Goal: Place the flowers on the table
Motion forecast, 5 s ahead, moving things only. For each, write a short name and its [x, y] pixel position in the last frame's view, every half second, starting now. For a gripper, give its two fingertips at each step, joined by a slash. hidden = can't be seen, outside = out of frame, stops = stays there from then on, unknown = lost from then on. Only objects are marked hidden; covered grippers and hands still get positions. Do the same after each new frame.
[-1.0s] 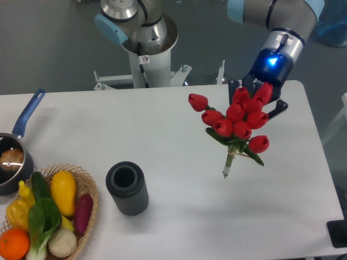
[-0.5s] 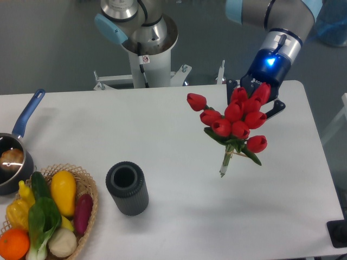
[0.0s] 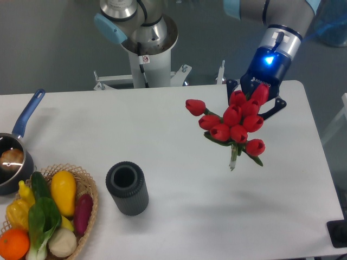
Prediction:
bouquet of red tulips: [233, 123] [226, 132] [224, 138] [218, 141] [208, 151] [195, 162] [194, 163] [192, 164] [188, 165] [185, 165] [185, 165]
gripper: [244, 135]/[232, 129] [241, 136]/[229, 132] [241, 135]/[231, 131] [238, 135]/[228, 131] [225, 143]/[216, 138] [214, 155]/[206, 149] [213, 154]/[205, 148] [209, 156]/[202, 150] [206, 159]/[199, 152] [202, 160]/[195, 152] [201, 159]/[193, 152]

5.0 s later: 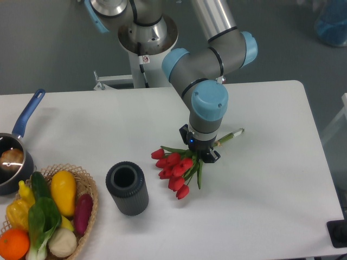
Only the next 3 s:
gripper: [201, 159]/[193, 152] [200, 161]/[192, 153] [208, 165]/[188, 146] [218, 163]/[193, 146] [232, 161]/[203, 145] [252, 152]/[220, 138] [256, 141]/[225, 127]

